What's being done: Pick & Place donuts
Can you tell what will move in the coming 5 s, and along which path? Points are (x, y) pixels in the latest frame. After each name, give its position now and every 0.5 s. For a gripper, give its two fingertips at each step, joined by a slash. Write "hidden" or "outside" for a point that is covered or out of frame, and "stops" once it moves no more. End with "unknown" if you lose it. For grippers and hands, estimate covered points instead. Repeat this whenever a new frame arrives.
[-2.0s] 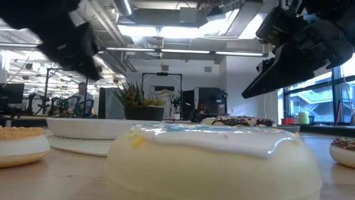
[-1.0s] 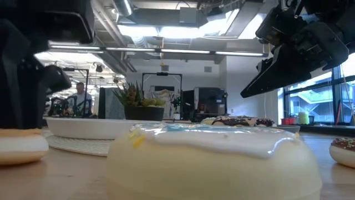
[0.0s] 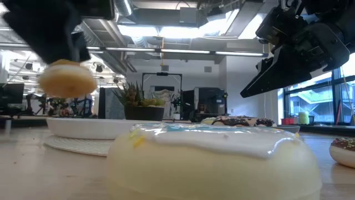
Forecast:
orange crumb-topped donut: (68, 79) (107, 98) (110, 114) (109, 116) (109, 118) (109, 122) stops
robot's left gripper: (78, 89)/(77, 88) (119, 94)/(119, 94) (109, 117)/(110, 117) (109, 117)/(110, 117) (108, 117)/(110, 118) (106, 108)/(109, 109) (138, 86)/(142, 84) (146, 80)/(149, 78) (146, 80)/(150, 78) (147, 80)/(150, 78) (149, 79)/(152, 76)
robot's right gripper: (247, 94)/(242, 96) (247, 94)/(242, 96) (247, 94)/(242, 96) (247, 94)/(242, 96) (247, 94)/(242, 96) (258, 76)/(247, 82) (302, 94)/(292, 99) outside outside outside outside

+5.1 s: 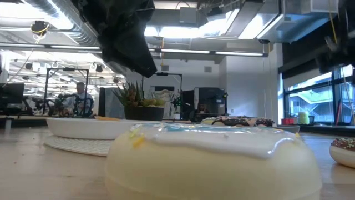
chocolate-topped donut: hidden (250, 34) (230, 37) (215, 46) (209, 48) (206, 46) (204, 44) (202, 46) (189, 60) (160, 91) (123, 110)
robot's left gripper: (152, 77)/(155, 74) (179, 50)/(184, 44) (200, 36)/(206, 29) (196, 53)/(207, 45) (195, 50)/(207, 41) (196, 49)/(208, 40) (199, 44)/(210, 34) (201, 44)/(207, 40) (200, 49)/(203, 46) (175, 81)/(177, 79) (121, 114)/(123, 113)
robot's right gripper: outside (257, 46)/(257, 46) (228, 35)/(228, 35) (213, 50)/(213, 50) (205, 46)/(205, 47) (203, 46)/(203, 47) (201, 44)/(202, 45) (201, 45)/(202, 46) (202, 48)/(206, 52) (236, 65)/(236, 70) (238, 68)/(237, 72)

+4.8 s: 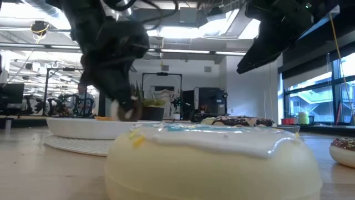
chocolate-topped donut: (126, 109) (118, 113) (120, 112) (128, 110) (129, 116) (127, 120) (127, 119) (127, 117) (124, 123) (122, 127) (122, 127)
robot's left gripper: (128, 111)/(130, 111) (121, 114)/(122, 113) (123, 114)/(125, 112) (131, 110)/(135, 108) (130, 114)/(136, 111) (125, 123)/(132, 120) (123, 122)/(129, 120) (123, 112)/(129, 110) (130, 102)/(136, 101) (124, 103)/(128, 100) (120, 101)/(115, 101)

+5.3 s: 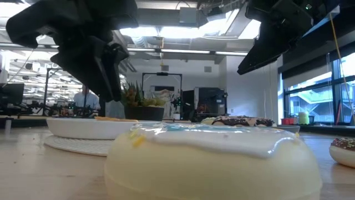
chocolate-topped donut: (122, 127) (122, 127) (122, 127) (122, 127) (122, 127) (123, 128) (127, 103) (129, 91) (128, 98) (128, 106) (126, 117)
robot's left gripper: (120, 101)/(112, 102) (122, 100)/(117, 102) (123, 100)/(117, 102) (120, 117)/(114, 120) (122, 120)/(116, 124) (125, 132)/(120, 135) (132, 99)/(132, 99) (124, 93)/(124, 93) (118, 112)/(118, 112) (134, 94)/(134, 93) (126, 115)/(126, 115)

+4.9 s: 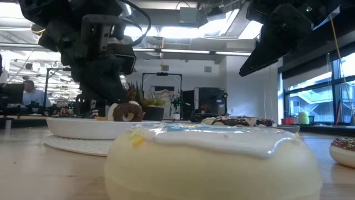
robot's left gripper: (127, 111)/(127, 111) (130, 118)/(131, 116) (131, 119)/(132, 116) (128, 123)/(132, 115) (125, 123)/(129, 116) (120, 127)/(125, 121) (125, 121)/(130, 115) (144, 96)/(147, 86) (171, 31)/(168, 15) (157, 12)/outside (156, 10)/outside
robot's right gripper: (240, 73)/(240, 75) (241, 73)/(240, 75) (241, 73)/(240, 75) (241, 73)/(240, 76) (241, 73)/(240, 76) (241, 73)/(240, 76) (241, 73)/(240, 76) (242, 74)/(241, 76) (272, 48)/(257, 61) (252, 28)/(240, 40) (272, 48)/(252, 62)

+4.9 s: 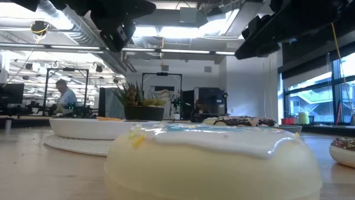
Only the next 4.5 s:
chocolate donut with sprinkles: (352, 153) (353, 151) (354, 150) (353, 153) (354, 153) (318, 102) (223, 60) (198, 50) (192, 48) (187, 45)
robot's left gripper: (156, 10)/outside (157, 19)/(151, 2) (155, 24)/(149, 8) (155, 24)/(149, 8) (155, 24)/(149, 9) (163, 30)/(161, 19) (183, 19)/(185, 15) (180, 33)/(183, 29) (180, 34)/(183, 30) (175, 40)/(182, 33)
robot's right gripper: (254, 45)/(237, 57) outside/(327, 99) outside outside outside outside (216, 51)/(215, 51) (201, 44)/(201, 44) (199, 43)/(199, 43) (196, 43)/(196, 42)

